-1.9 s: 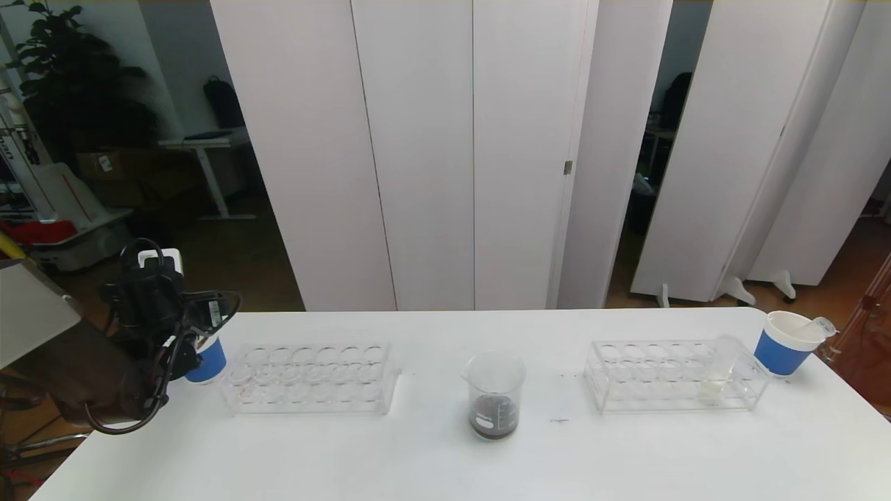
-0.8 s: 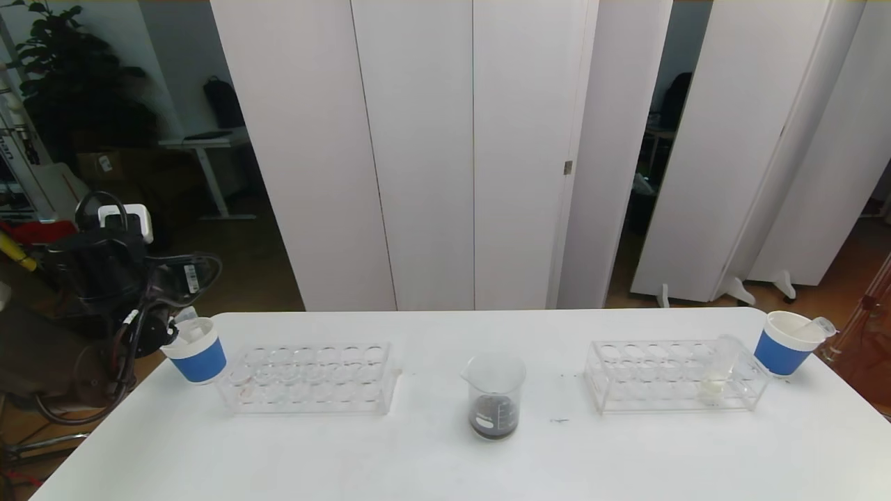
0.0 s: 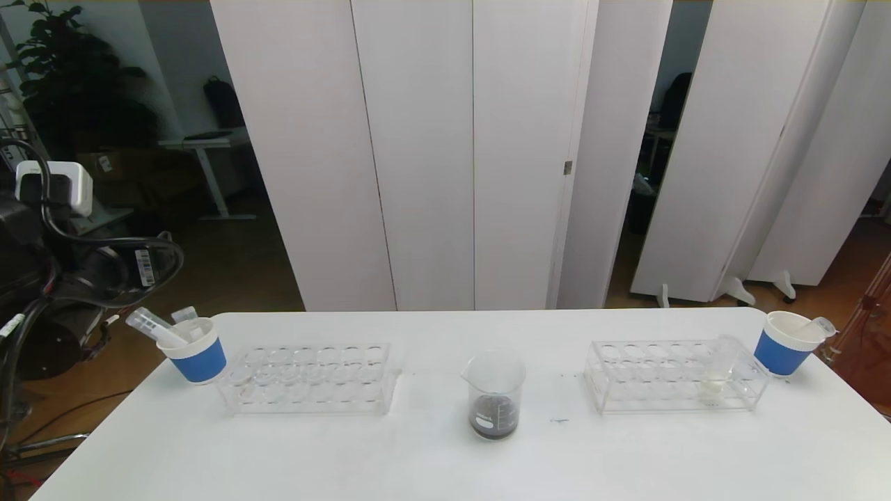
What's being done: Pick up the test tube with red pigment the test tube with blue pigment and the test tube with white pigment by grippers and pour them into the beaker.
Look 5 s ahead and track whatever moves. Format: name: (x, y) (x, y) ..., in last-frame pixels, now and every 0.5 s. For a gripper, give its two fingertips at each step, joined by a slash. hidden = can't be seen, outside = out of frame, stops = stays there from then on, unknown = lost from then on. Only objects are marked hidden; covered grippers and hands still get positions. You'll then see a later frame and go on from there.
robot's left gripper: (60, 230)/(167, 229) outside/(105, 272) outside/(22, 343) outside outside outside outside outside outside outside outside

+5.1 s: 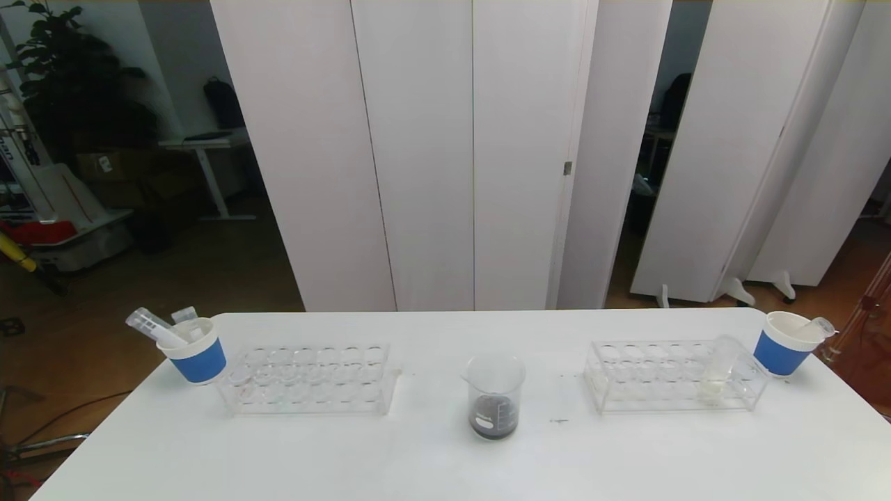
robot's right gripper: outside outside outside outside outside outside outside outside (806, 270)/outside (764, 325)/(842, 330) (749, 367)/(825, 372)

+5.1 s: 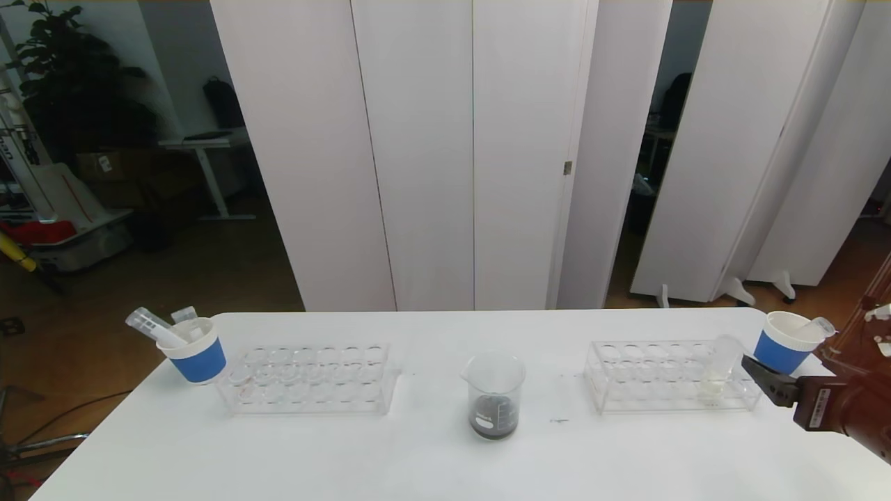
test tube with white pigment: (720, 370) (720, 370) (720, 370) (720, 370) (720, 370) (720, 370) (720, 370) (718, 367) (718, 366) (722, 355) (726, 343)
robot's right gripper: (749, 369)/(824, 373) (739, 377)/(813, 381) (721, 375)/(792, 377) (706, 367)/(773, 365) (695, 365)/(760, 362) (688, 363)/(752, 360) (685, 362)/(748, 359) (704, 358)/(724, 357) (703, 357)/(723, 356) (705, 350)/(725, 350) (711, 335)/(731, 334)

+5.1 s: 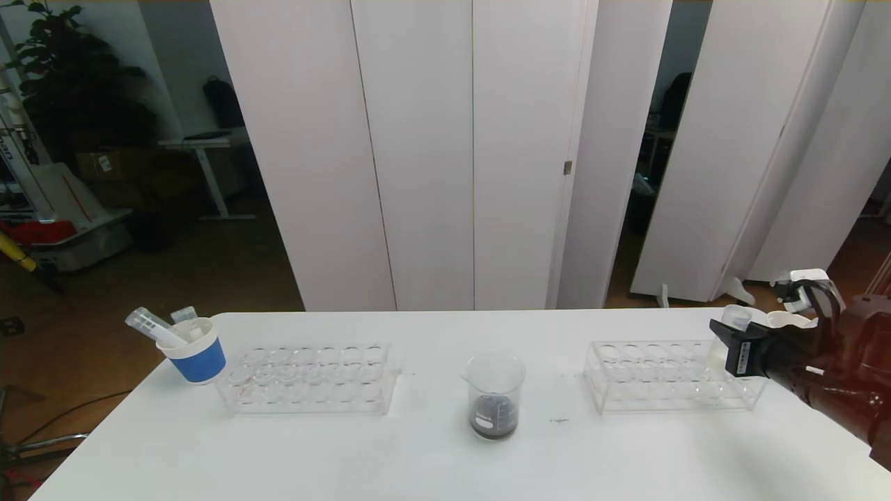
test tube with white pigment: (727, 341) (740, 308) (742, 255) (715, 222) (679, 210) (646, 213) (613, 220) (577, 233) (557, 248) (542, 264) (533, 275)
robot's right gripper: (712, 332)/(731, 331) (727, 303)/(747, 302) (729, 246)/(749, 246) (707, 204)/(722, 204) (672, 194)/(684, 191) (632, 209)/(643, 201) (605, 205)/(617, 193) (566, 235)/(576, 221) (545, 256)/(555, 238) (532, 274)/(541, 253) (522, 290)/(528, 268)

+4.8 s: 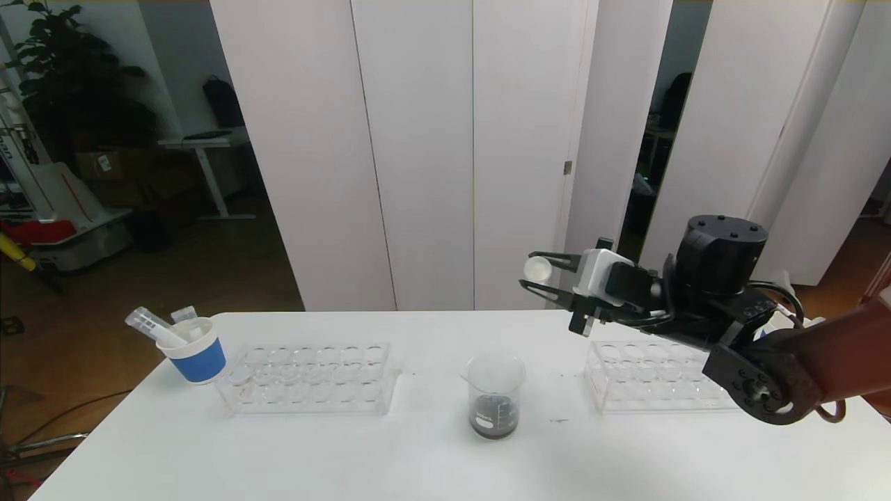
test tube with white pigment: (539, 270) (524, 283) (518, 287) (513, 289) (513, 288) (514, 287) (515, 287) (513, 289) stops
robot's right gripper: (528, 283)/(536, 261) (516, 295)/(521, 272) (508, 295)/(512, 273) (505, 300)/(507, 279) (504, 304)/(506, 283) (508, 303)/(508, 282) (509, 299)/(509, 280) (508, 302)/(508, 283) (504, 303)/(503, 284) stops

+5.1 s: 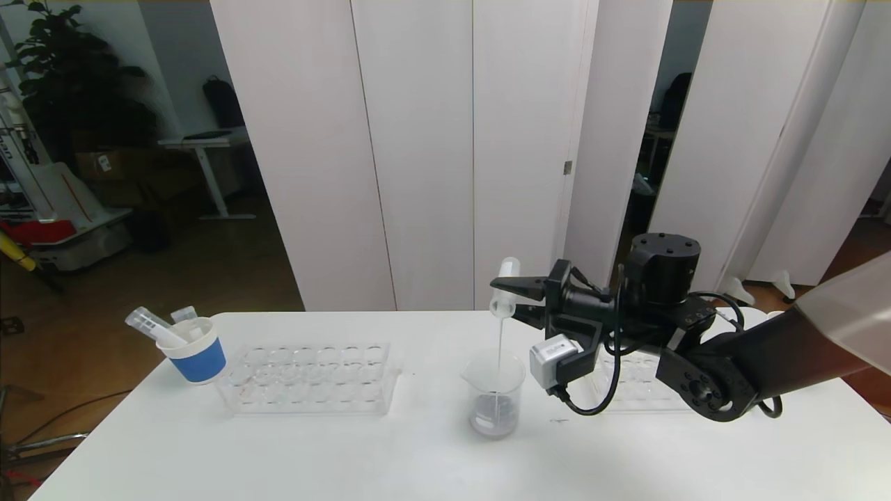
test tube with white pigment: (505, 289) (505, 288) (504, 287) (511, 280) (518, 272) (527, 264) (543, 245) (552, 250) (593, 256) (649, 259) (759, 232)
robot's right gripper: (499, 304)/(498, 285) (500, 303)/(499, 284) (499, 301)/(497, 283) (497, 302)/(496, 284) (499, 300)/(497, 281) (518, 278)/(521, 256) (537, 250)/(548, 229) (537, 251)/(554, 235) (555, 259)/(574, 252) (631, 255)/(650, 250) (740, 227)/(762, 225)

